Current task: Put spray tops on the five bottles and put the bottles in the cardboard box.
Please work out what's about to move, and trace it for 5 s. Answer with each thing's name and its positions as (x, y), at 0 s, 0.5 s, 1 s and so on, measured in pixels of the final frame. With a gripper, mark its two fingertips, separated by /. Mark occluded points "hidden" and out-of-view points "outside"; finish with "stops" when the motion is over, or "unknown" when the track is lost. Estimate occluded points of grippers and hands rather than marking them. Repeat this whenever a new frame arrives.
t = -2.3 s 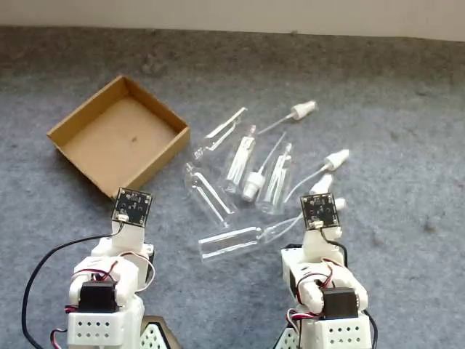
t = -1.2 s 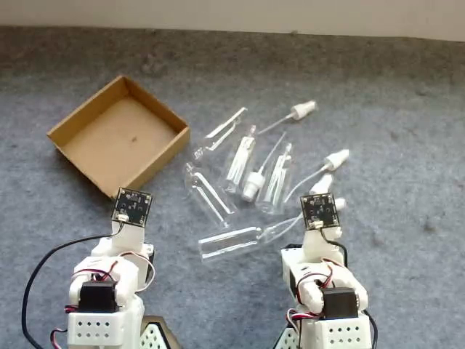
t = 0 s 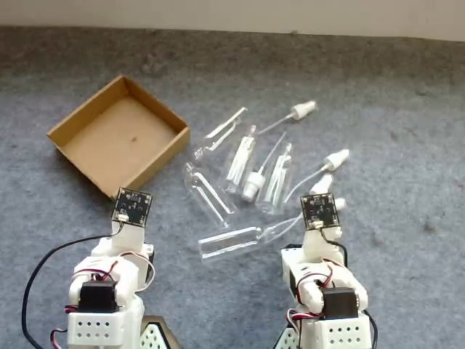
left gripper: (138, 253)/(148, 254) (138, 253)/(148, 254) (138, 253)/(148, 254) (140, 253)/(150, 255) (143, 247)/(153, 249) (138, 218)/(149, 219) (154, 207)/(166, 210) (184, 197)/(208, 199) (183, 200)/(214, 200) (175, 205)/(211, 205) (166, 210)/(207, 209)

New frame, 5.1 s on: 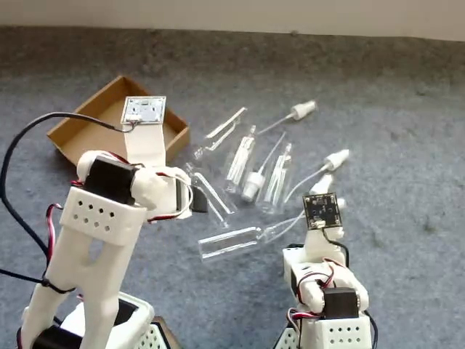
clear plastic bottle: (211, 196) (211, 196) (211, 196) (211, 196) (211, 196) (212, 196) (212, 197) (212, 198) (209, 197) (205, 190) (206, 172)
clear plastic bottle: (277, 181) (277, 181) (277, 181) (277, 181) (278, 181) (281, 182) (285, 184) stops
clear plastic bottle: (235, 242) (235, 242) (235, 242) (235, 242) (235, 242) (235, 242) (235, 242) (235, 242) (234, 239) (232, 233) (232, 232)
white spray top with tube: (260, 172) (260, 172) (260, 172) (260, 172) (261, 173) (264, 173) (267, 174) stops
left gripper: (164, 211)/(206, 210) (166, 197)/(197, 195) (169, 193)/(195, 190) (171, 196)/(213, 183) (175, 199)/(222, 179) (180, 202)/(220, 180) (185, 204)/(225, 184) (189, 205)/(228, 188) (191, 206)/(225, 193) (188, 193)/(223, 193) (189, 172)/(227, 174)

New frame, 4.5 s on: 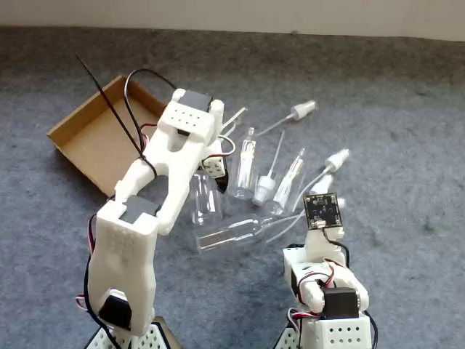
clear plastic bottle: (205, 190) (206, 172) (189, 176) (164, 199) (153, 208) (179, 187) (193, 186) (190, 187) (166, 181) (154, 178) (147, 175)
left gripper: (188, 193)/(223, 193) (189, 172)/(227, 174) (172, 172)/(213, 179) (147, 195)/(191, 203) (137, 201)/(182, 212) (163, 180)/(206, 190) (177, 180)/(218, 195) (172, 181)/(217, 196) (145, 178)/(196, 183) (132, 176)/(186, 177) (124, 175)/(179, 173)
right gripper: (301, 249)/(311, 248) (301, 249)/(311, 248) (301, 249)/(311, 248) (301, 249)/(311, 248) (301, 249)/(311, 248) (301, 247)/(311, 246) (343, 227)/(352, 228) (374, 209)/(384, 211) (373, 213)/(384, 216) (357, 197)/(371, 204) (339, 174)/(357, 185)

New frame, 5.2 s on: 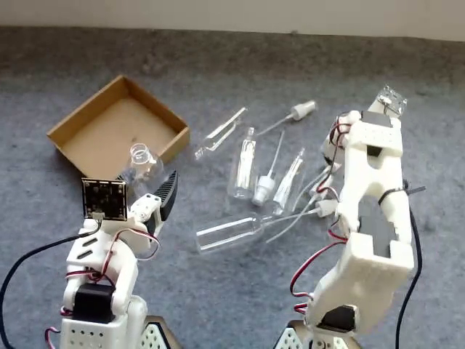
clear plastic bottle: (145, 174) (145, 174) (147, 176) (162, 182) (192, 193) (210, 202) (222, 209) (230, 216) (225, 219) (201, 207) (191, 198)
white spray top with tube: (325, 172) (325, 172) (324, 172) (328, 157) (339, 121) (339, 110) (332, 117) (326, 138) (315, 185) (297, 186) (297, 179)
left gripper: (121, 175)/(176, 171) (121, 175)/(176, 171) (124, 176)/(178, 172) (140, 179)/(193, 180) (169, 186)/(221, 195) (188, 192)/(238, 208) (201, 198)/(250, 218) (210, 204)/(258, 228) (203, 208)/(251, 233) (177, 197)/(231, 217) (167, 187)/(225, 202)
right gripper: (331, 165)/(351, 178) (328, 156)/(349, 171) (325, 155)/(344, 169) (333, 138)/(348, 150) (346, 98)/(362, 108) (344, 79)/(365, 87) (333, 75)/(360, 81) (324, 89)/(355, 94) (311, 144)/(340, 147) (293, 149)/(316, 151) (294, 145)/(319, 147)

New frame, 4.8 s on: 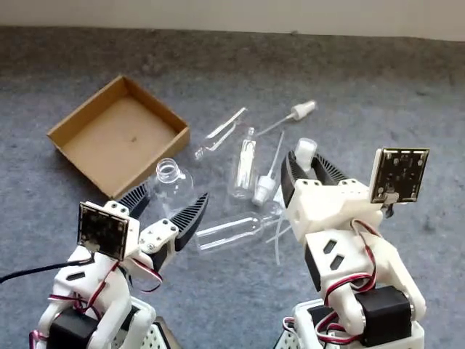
clear plastic bottle: (173, 190) (219, 210) (257, 227) (262, 232) stops
white spray top with tube: (294, 186) (302, 168) (313, 152) (331, 152) (314, 156) (296, 144) (304, 141) (314, 143) (316, 150) (308, 156) (303, 160)
left gripper: (147, 182)/(208, 193) (198, 194)/(252, 216) (240, 205)/(288, 237) (246, 213)/(291, 247) stops
right gripper: (290, 151)/(314, 153) (299, 136)/(326, 138) (313, 122)/(344, 127) (334, 119)/(372, 130) (313, 129)/(352, 135) (295, 119)/(329, 122) (304, 109)/(339, 116) (315, 111)/(348, 119) (317, 119)/(352, 127) (307, 125)/(343, 131) (301, 129)/(337, 134)

